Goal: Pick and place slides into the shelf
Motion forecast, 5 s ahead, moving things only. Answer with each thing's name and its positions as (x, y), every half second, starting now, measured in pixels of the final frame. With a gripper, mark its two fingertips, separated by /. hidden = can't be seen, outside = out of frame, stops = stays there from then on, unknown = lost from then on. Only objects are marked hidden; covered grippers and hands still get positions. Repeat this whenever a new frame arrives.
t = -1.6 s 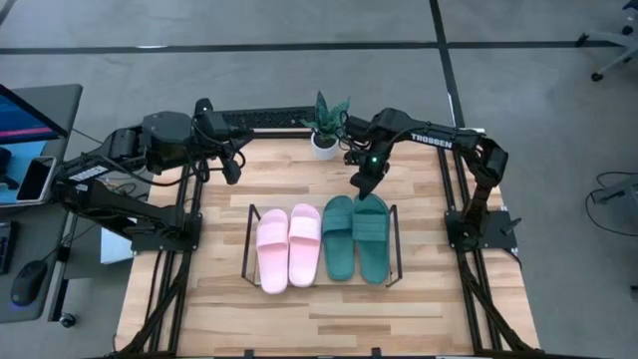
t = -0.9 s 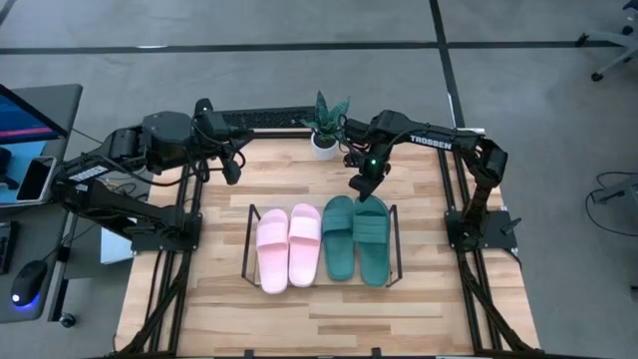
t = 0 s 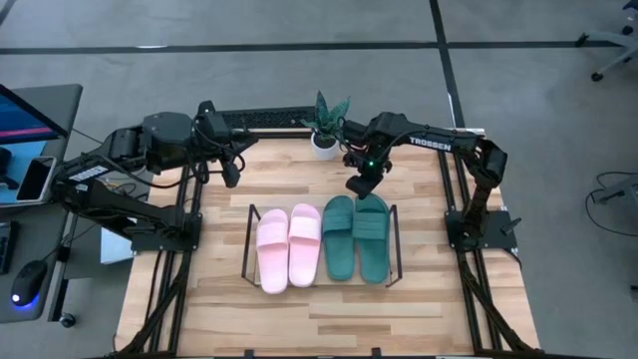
robot's left gripper: (256, 135)/(257, 138) (256, 136)/(257, 140) (256, 138)/(257, 141) (256, 138)/(257, 141) (256, 138)/(257, 141) (249, 136)/(251, 139) (228, 142)/(229, 145) (231, 153)/(231, 156) (219, 156)/(219, 159) (218, 163)/(218, 167) (218, 164)/(218, 167)
robot's right gripper: (361, 200)/(363, 198) (364, 204)/(367, 201) (360, 212)/(365, 205) (360, 208)/(367, 200) (357, 194)/(365, 185) (362, 169)/(367, 159) (401, 132)/(401, 116) (411, 137)/(422, 121) (416, 122)/(427, 110) (433, 102)/(451, 95) (462, 104)/(469, 102)

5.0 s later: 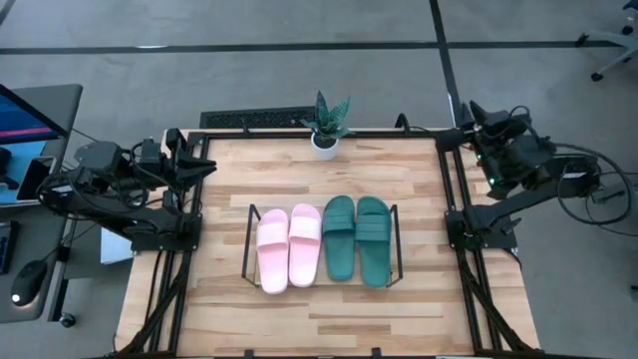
robot's right gripper: (462, 104)/(469, 102) (457, 140)/(458, 140) (447, 174)/(450, 175) (432, 193)/(432, 193) (426, 215)/(426, 215) (421, 201)/(421, 201) (433, 194)/(433, 194) (396, 200)/(396, 200) (380, 216)/(380, 216) (373, 226)/(373, 226) (381, 230)/(381, 230)

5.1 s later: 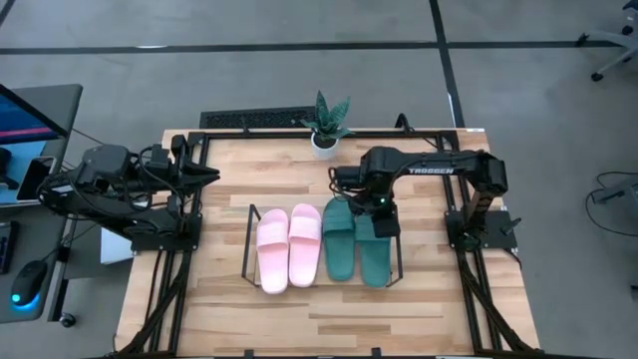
pink slide sandal: (304, 244) (304, 244) (303, 244) (302, 244) (299, 246) (297, 246) (294, 243) (294, 242) (300, 231) stops
pink slide sandal: (273, 250) (273, 250) (272, 251) (271, 251) (268, 253) (265, 253) (262, 249) (263, 247) (268, 235) stops
black-framed shoe shelf: (323, 247) (323, 247) (322, 247) (321, 246) (318, 247) (316, 247) (313, 245) (314, 244) (318, 234) stops
robot's right gripper: (383, 231)/(383, 231) (379, 230)/(379, 230) (374, 229)/(374, 229) (374, 229)/(374, 229) (369, 233)/(369, 233) (367, 229)/(367, 229) (362, 227)/(362, 227) (364, 226)/(364, 226) (369, 222)/(369, 222) (364, 219)/(364, 219) (353, 191)/(353, 191)

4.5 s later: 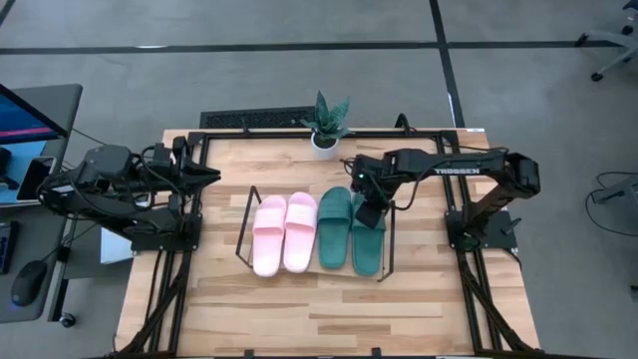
robot's left gripper: (223, 173)/(223, 176) (223, 170)/(223, 173) (208, 159)/(208, 162) (195, 163)/(195, 166) (201, 170)/(201, 173) (222, 185)/(222, 188) (240, 198)/(240, 201) (247, 202)/(247, 204) (247, 202)/(247, 204) (246, 200)/(246, 203) (231, 171)/(233, 172)
robot's right gripper: (364, 219)/(364, 219) (353, 191)/(353, 191) (373, 145)/(373, 145) (402, 134)/(402, 134) (420, 145)/(420, 145) (431, 157)/(431, 157) (425, 166)/(425, 166) (428, 161)/(428, 161) (424, 167)/(424, 167) (415, 159)/(415, 159) (411, 163)/(411, 163)

